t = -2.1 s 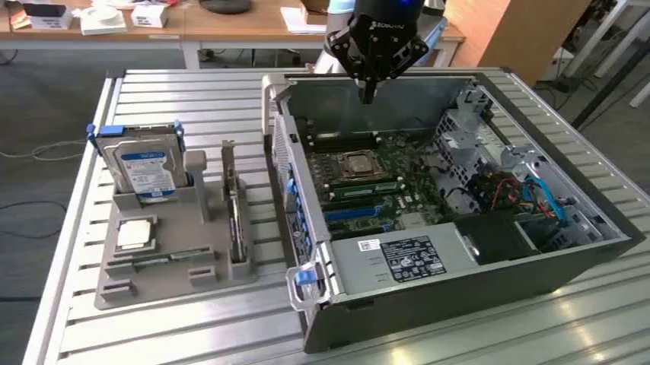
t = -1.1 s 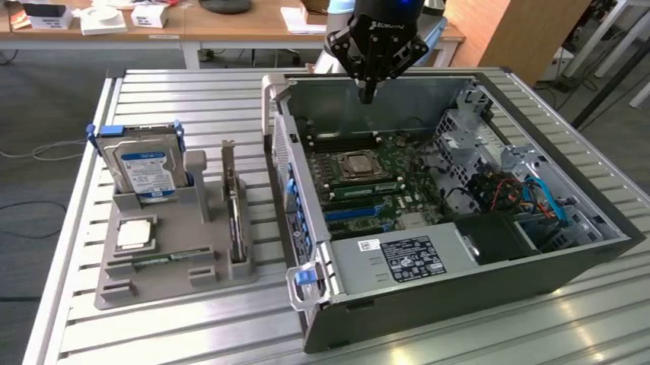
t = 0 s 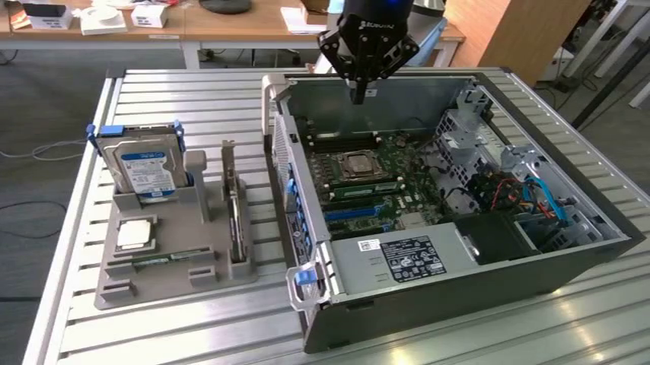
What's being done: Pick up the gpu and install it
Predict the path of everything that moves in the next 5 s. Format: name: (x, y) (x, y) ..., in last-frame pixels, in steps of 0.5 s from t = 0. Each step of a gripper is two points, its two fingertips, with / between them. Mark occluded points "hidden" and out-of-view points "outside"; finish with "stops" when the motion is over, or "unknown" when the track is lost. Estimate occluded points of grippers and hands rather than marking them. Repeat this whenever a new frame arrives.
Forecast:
gripper: (355, 100)/(354, 100) (348, 100)/(347, 100) (338, 101)/(338, 101) (328, 101)/(328, 101) (315, 102)/(315, 102) (301, 103)/(300, 103) (286, 104)/(286, 104) (273, 105)/(272, 105) (261, 106)/(260, 106) (249, 107)/(249, 107) (238, 107)/(237, 107)

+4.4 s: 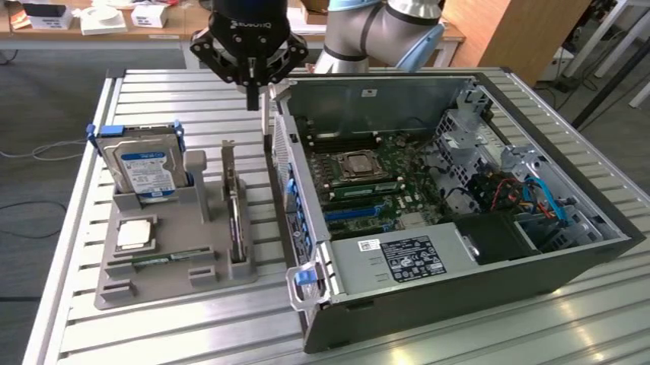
gripper: (252, 106)/(251, 106) (240, 107)/(239, 107) (233, 108)/(233, 108) (233, 108)/(233, 108) (231, 110)/(231, 110) (231, 116)/(230, 116) (231, 123)/(230, 123) (230, 130)/(230, 130) stops

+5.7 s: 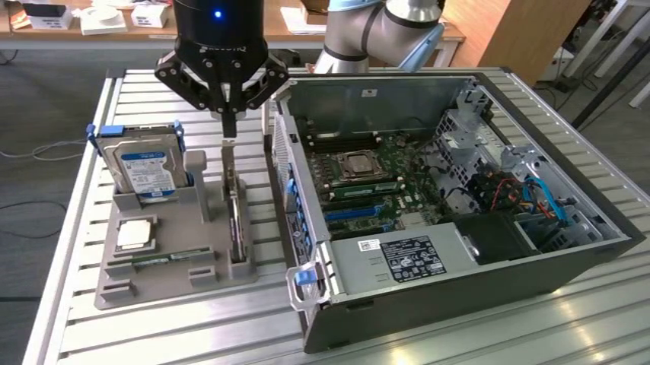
gripper: (230, 133)/(229, 133) (230, 133)/(229, 133) (230, 133)/(229, 133) (238, 133)/(221, 133) (243, 132)/(215, 133) (243, 133)/(215, 133) (244, 134)/(216, 134) (242, 139)/(215, 140) (241, 145)/(214, 145) (241, 150)/(214, 151) (241, 155)/(215, 156)

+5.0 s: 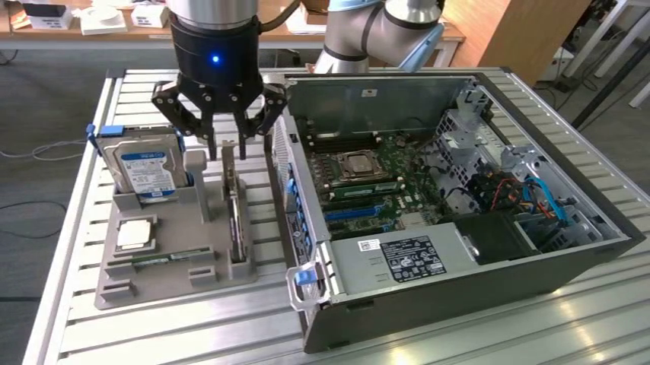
gripper: (241, 155)/(215, 156) (241, 160)/(215, 161) (241, 165)/(216, 166) (242, 170)/(217, 171) (242, 175)/(217, 175) (242, 179)/(218, 180) (242, 183)/(218, 184) (242, 188)/(218, 189) (242, 192)/(219, 193) (242, 196)/(219, 197) (242, 200)/(220, 201)

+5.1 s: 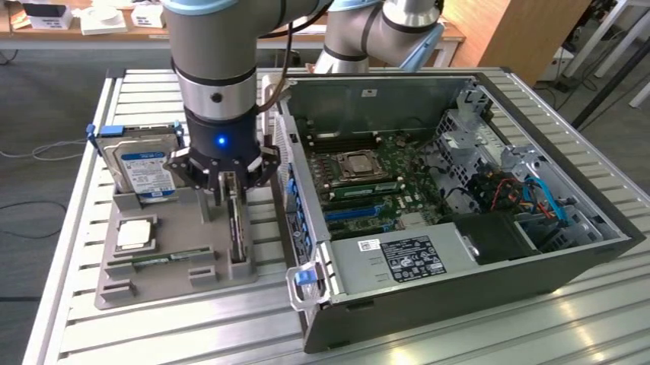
gripper: (242, 200)/(220, 201) (242, 201)/(220, 202) (243, 204)/(220, 205) (243, 207)/(220, 208) (243, 210)/(221, 211) (243, 212)/(221, 213) stops

